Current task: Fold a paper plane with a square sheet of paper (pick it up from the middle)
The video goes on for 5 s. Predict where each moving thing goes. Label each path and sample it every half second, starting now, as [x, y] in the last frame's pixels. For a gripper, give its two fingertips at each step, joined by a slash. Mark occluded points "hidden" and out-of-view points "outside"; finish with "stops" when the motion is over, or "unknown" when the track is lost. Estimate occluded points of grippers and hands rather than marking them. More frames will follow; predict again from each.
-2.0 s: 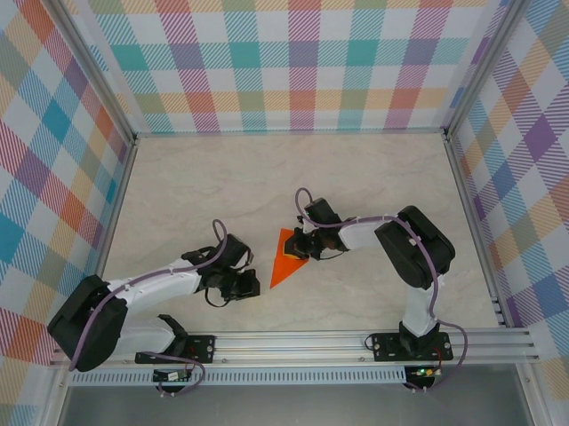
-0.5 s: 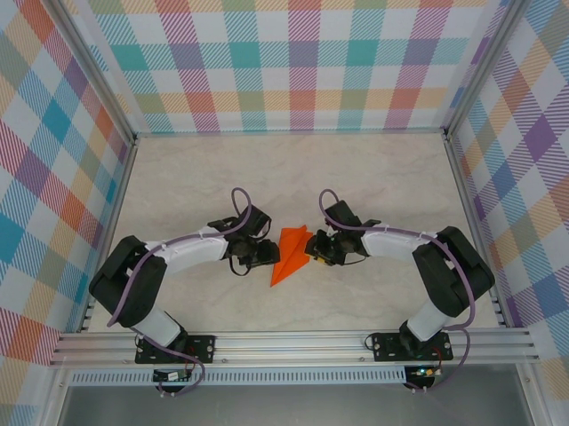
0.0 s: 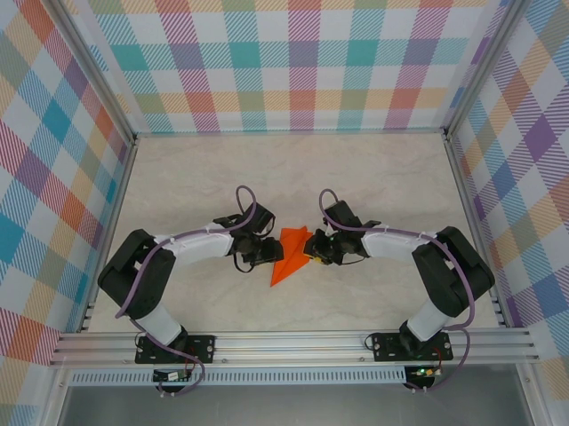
robot's left gripper: [268, 259]/[279, 257] [268, 261]/[278, 259] [266, 259]/[277, 257] [281, 257]/[286, 255] [278, 274]/[282, 271] [266, 289]/[271, 287] [275, 267]/[281, 264] [282, 267]/[282, 267] stops
robot's right gripper: [305, 253]/[310, 256] [289, 242]/[291, 243] [290, 248]/[291, 249] [289, 248]/[291, 249] [289, 248]/[291, 250] [289, 248]/[291, 250] [289, 248]/[291, 249] [289, 247]/[291, 249] [284, 242]/[285, 243] [293, 239]/[295, 241] [308, 226]/[310, 227]

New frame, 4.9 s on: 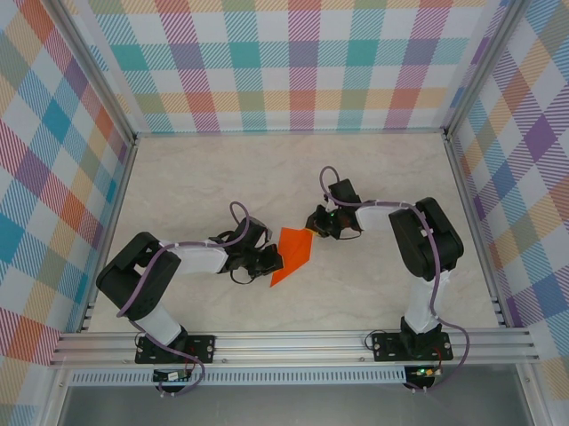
orange folded paper: [291, 251] [291, 251] [290, 252] [290, 252] [289, 253] [288, 253] [285, 250] [294, 240] [304, 243] [305, 255] [281, 257]
robot's left gripper: [282, 268]/[282, 268] [282, 268]/[282, 268] [282, 268]/[282, 268] [281, 268]/[282, 268] [281, 268]/[282, 268] [280, 269]/[281, 268] [277, 266]/[279, 265] [262, 260]/[264, 259] [242, 263]/[248, 260] [233, 267]/[240, 263] [231, 268]/[240, 263]
robot's right gripper: [307, 227]/[309, 228] [308, 226]/[313, 229] [301, 253]/[307, 258] [304, 256]/[310, 261] [297, 253]/[303, 258] [288, 246]/[294, 251] [286, 246]/[289, 248] [290, 236]/[291, 237] [318, 224]/[320, 224] [293, 244]/[299, 242] [268, 241]/[287, 239]

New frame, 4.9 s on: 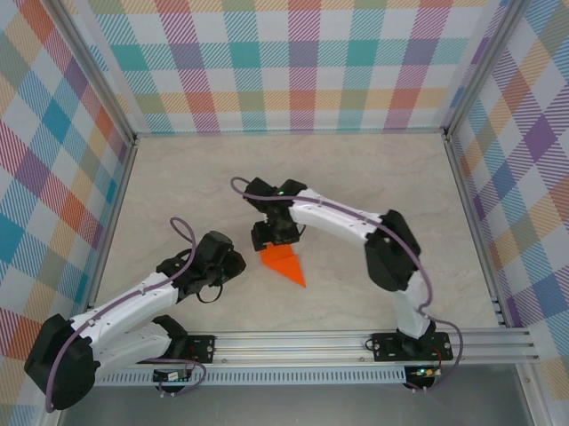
robot's left gripper: [231, 268]/[240, 263] [236, 271]/[245, 266] [243, 273]/[255, 266] [251, 269]/[263, 262] [258, 266]/[270, 258] [260, 263]/[271, 255] [264, 259]/[273, 252] [266, 256]/[273, 250] [269, 250]/[271, 249] stops
robot's right gripper: [263, 247]/[283, 242] [283, 259]/[289, 260] [282, 256]/[287, 257] [289, 257]/[294, 259] [289, 257]/[293, 259] [289, 257]/[293, 259] [289, 257]/[294, 259] [289, 257]/[294, 259] [291, 254]/[299, 257] [292, 265]/[304, 262] [281, 272]/[292, 266]

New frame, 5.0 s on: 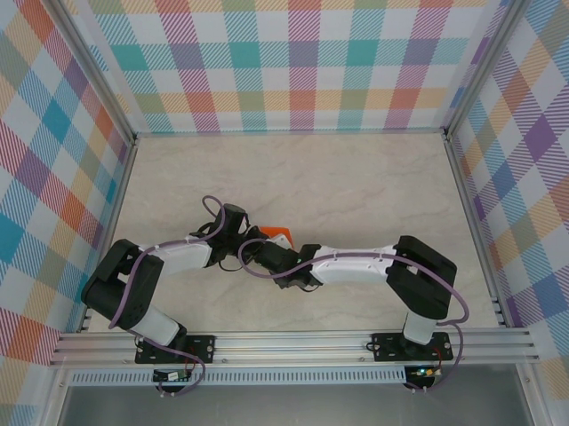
robot's left gripper: [271, 247]/[272, 246] [270, 248]/[272, 246] [270, 248]/[272, 246] [259, 250]/[270, 241] [251, 250]/[262, 240] [250, 252]/[262, 243] [253, 254]/[263, 247] [254, 257]/[264, 249] [250, 253]/[265, 237] [245, 243]/[257, 225] [255, 247]/[262, 236]

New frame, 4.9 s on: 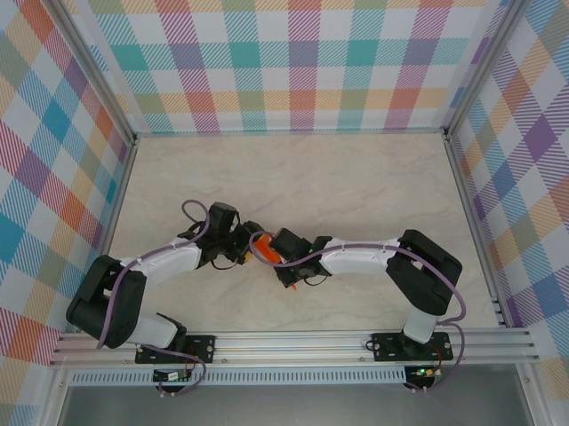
robot's left gripper: [252, 250]/[262, 235] [257, 246]/[258, 243] [256, 247]/[256, 246] [250, 252]/[257, 243] [232, 253]/[245, 240] [230, 260]/[244, 247] [231, 262]/[244, 250] [234, 262]/[245, 250] [245, 259]/[255, 250] [268, 257]/[277, 251] [277, 249]/[277, 249]

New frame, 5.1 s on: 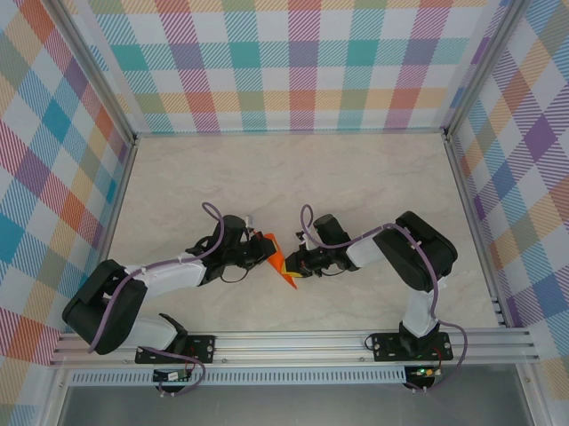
robot's right gripper: [283, 271]/[284, 271] [283, 271]/[284, 271] [282, 270]/[284, 271] [284, 271]/[287, 272] [284, 276]/[288, 277] [286, 279]/[287, 279] [285, 280]/[289, 281] [286, 281]/[290, 281] [289, 283]/[291, 283] stops

